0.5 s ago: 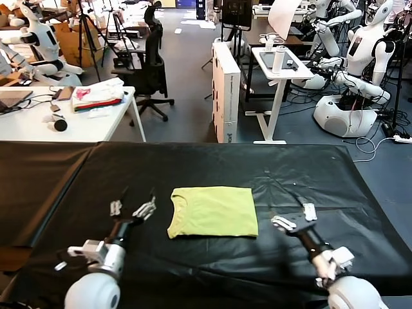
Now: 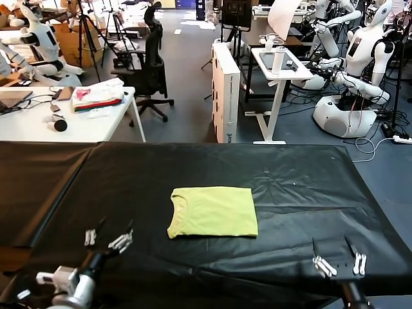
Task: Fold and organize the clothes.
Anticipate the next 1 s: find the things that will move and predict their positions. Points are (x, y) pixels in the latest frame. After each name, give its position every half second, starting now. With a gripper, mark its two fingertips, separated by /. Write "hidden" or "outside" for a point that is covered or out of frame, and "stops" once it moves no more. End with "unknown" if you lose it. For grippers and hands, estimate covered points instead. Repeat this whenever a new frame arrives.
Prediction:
robot's left gripper: (109, 213)/(137, 216) (92, 240)/(122, 241) (92, 253)/(122, 254)
robot's right gripper: (341, 227)/(308, 229) (334, 252)/(301, 255) (324, 256)/(293, 258)

